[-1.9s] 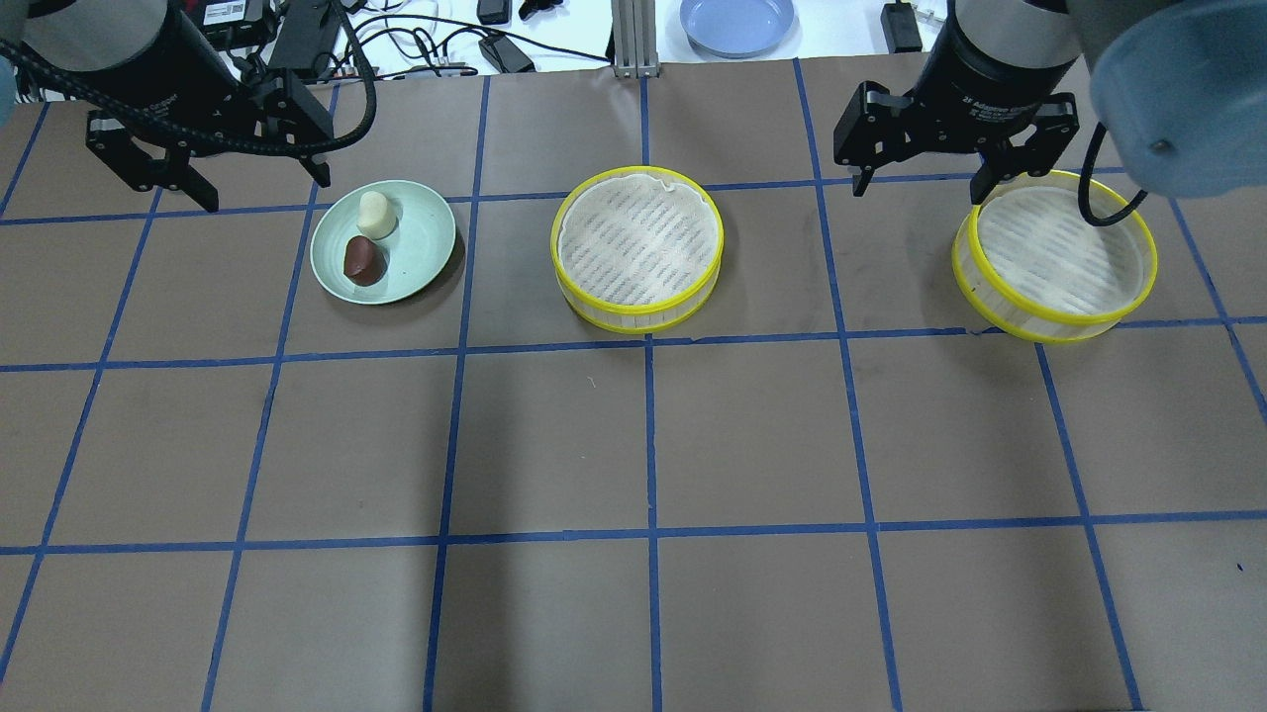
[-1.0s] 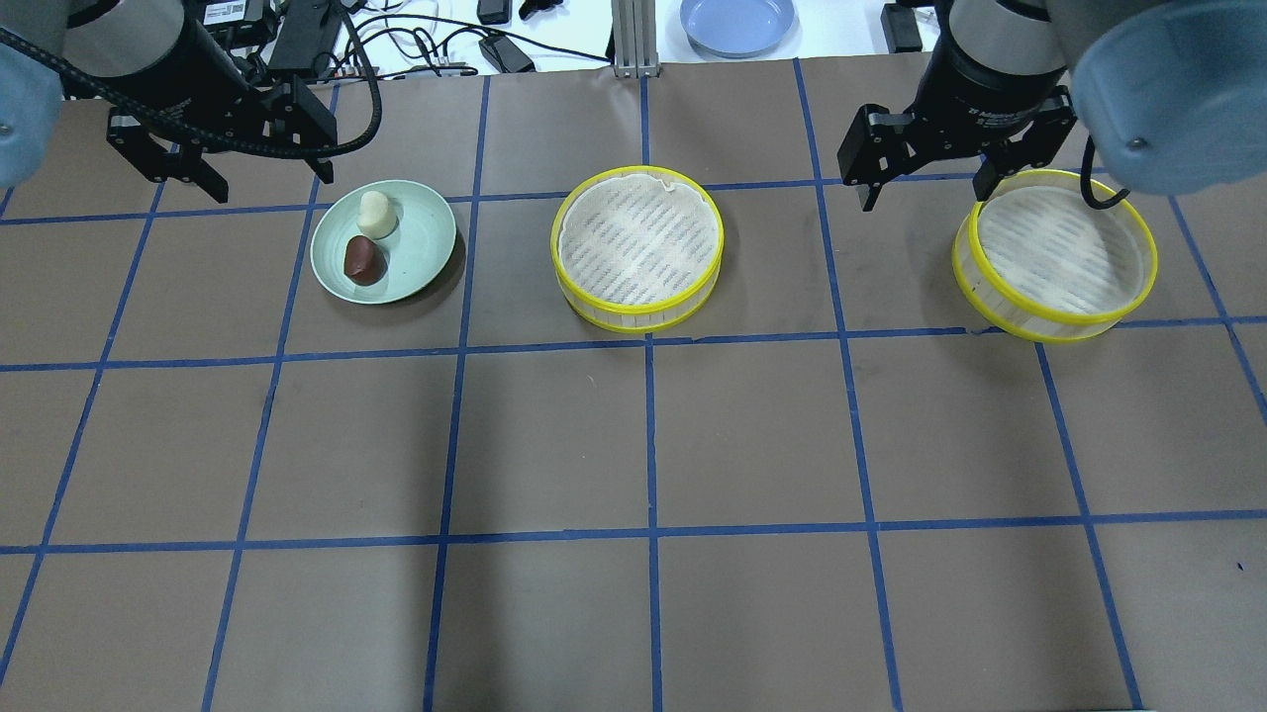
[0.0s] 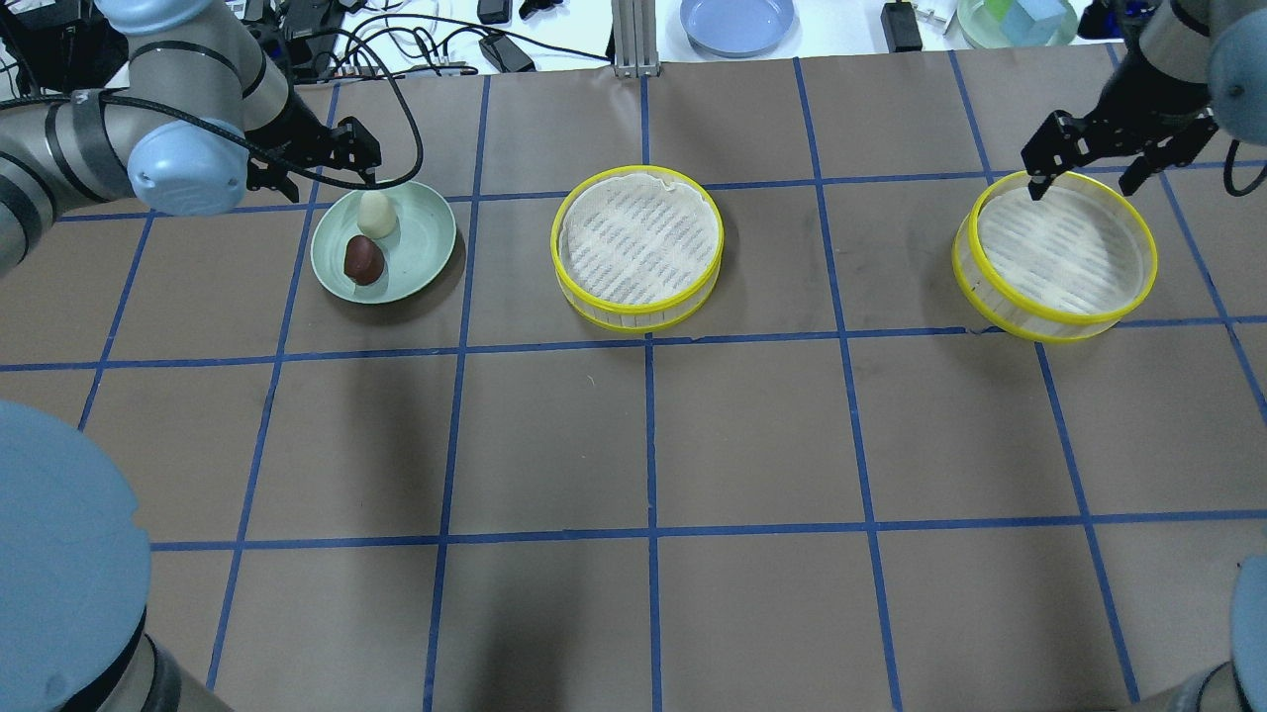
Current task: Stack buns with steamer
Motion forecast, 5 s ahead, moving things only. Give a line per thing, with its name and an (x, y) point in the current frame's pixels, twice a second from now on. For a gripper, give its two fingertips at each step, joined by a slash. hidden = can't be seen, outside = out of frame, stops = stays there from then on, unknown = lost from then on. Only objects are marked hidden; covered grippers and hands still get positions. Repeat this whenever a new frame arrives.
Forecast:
white bun: (376, 212) (376, 212) (376, 209) (374, 204) hidden hidden (599, 227) (608, 234) (614, 237) (614, 237) hidden
yellow-rimmed steamer tray: (1055, 255) (1055, 255) (1055, 255) (1055, 255) (1058, 249) (1065, 232) (1029, 209) (968, 193) (849, 188) (728, 206) (645, 222)
robot's left gripper: (299, 194)/(371, 180) (332, 221)/(394, 207) (360, 235)/(406, 224) (373, 208)/(382, 206) (428, 169)/(435, 167) (559, 192)/(564, 190) (595, 237)/(608, 231) (559, 226)/(619, 200) (414, 200)/(482, 187) (330, 231)/(396, 225) (326, 260)/(388, 255)
robot's right gripper: (1029, 192)/(1115, 188) (1105, 226)/(1180, 222) (1108, 247)/(1175, 242) (1123, 253)/(1154, 249) (1140, 248)/(1149, 247) (1161, 222)/(1168, 222) (1122, 205)/(1130, 204) (1055, 193)/(1063, 193) (904, 201)/(911, 202) (771, 236)/(777, 237) (737, 245)/(744, 247)

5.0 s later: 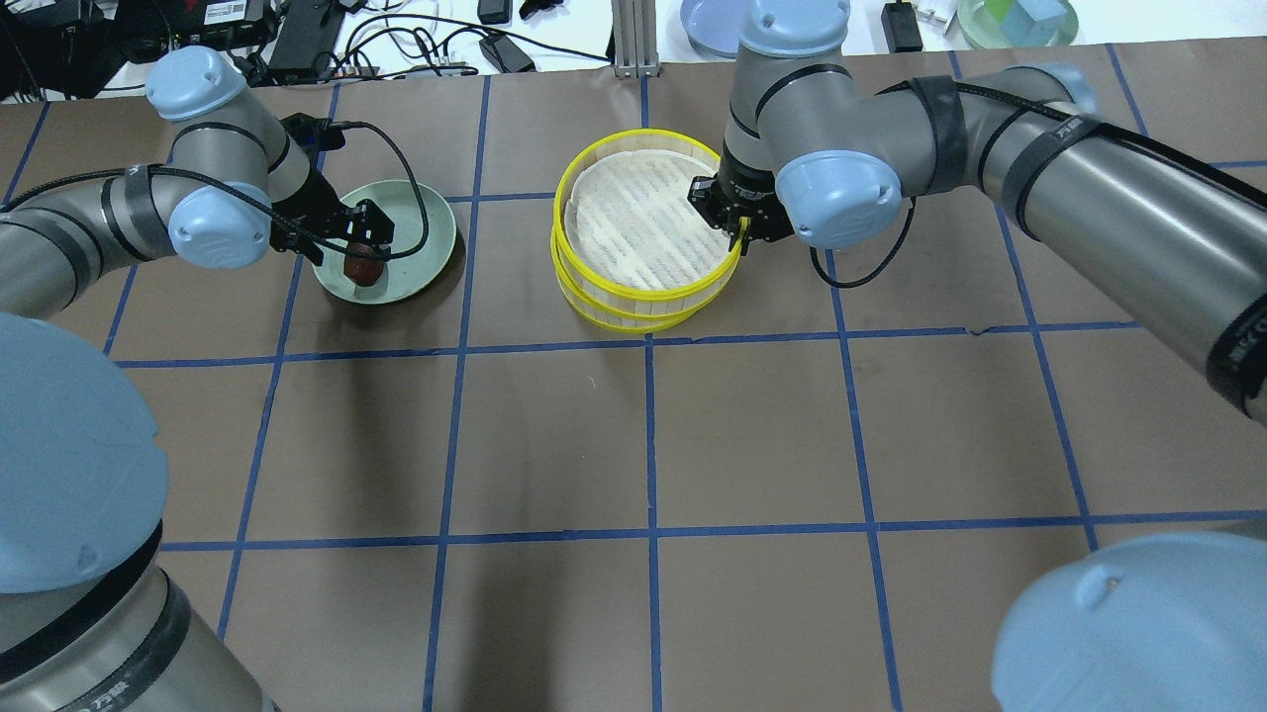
brown bun: (362, 259) (362, 258) (358, 251) (357, 219) (355, 186) (370, 165) (399, 152) (428, 141) (464, 142) (563, 180) (581, 198)
robot's left gripper: (326, 260)/(387, 255) (340, 275)/(395, 269) (359, 260)/(374, 258) (352, 216)/(362, 213) (357, 185)/(364, 183) (368, 172)/(375, 169) (408, 157)/(416, 153) (429, 145)/(436, 141) (458, 146)/(465, 141) (567, 186)/(574, 181) (605, 226)/(636, 206)
robot's right gripper: (738, 245)/(745, 246) (718, 265)/(724, 266) (727, 229)/(734, 230) (732, 232)/(739, 233) (723, 239)/(729, 240) (718, 245)/(724, 246) (714, 246)/(724, 249) (676, 213)/(737, 229) (727, 156)/(816, 173) (853, 160)/(965, 169) (894, 175)/(1012, 183)

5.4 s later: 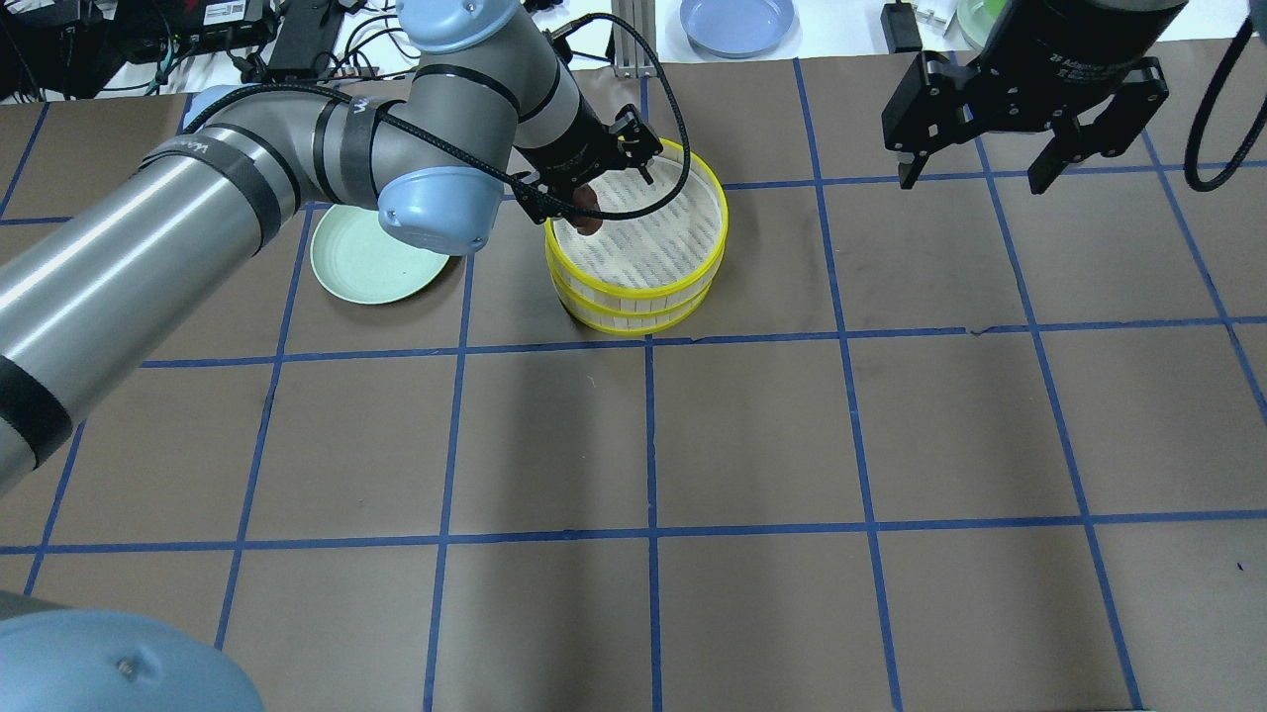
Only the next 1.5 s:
brown bun: (584, 210) (620, 223) (657, 237) (685, 247)
robot's left gripper: (582, 221)/(647, 182) (575, 216)/(643, 178) (473, 181)/(548, 156) (307, 151)/(397, 141)

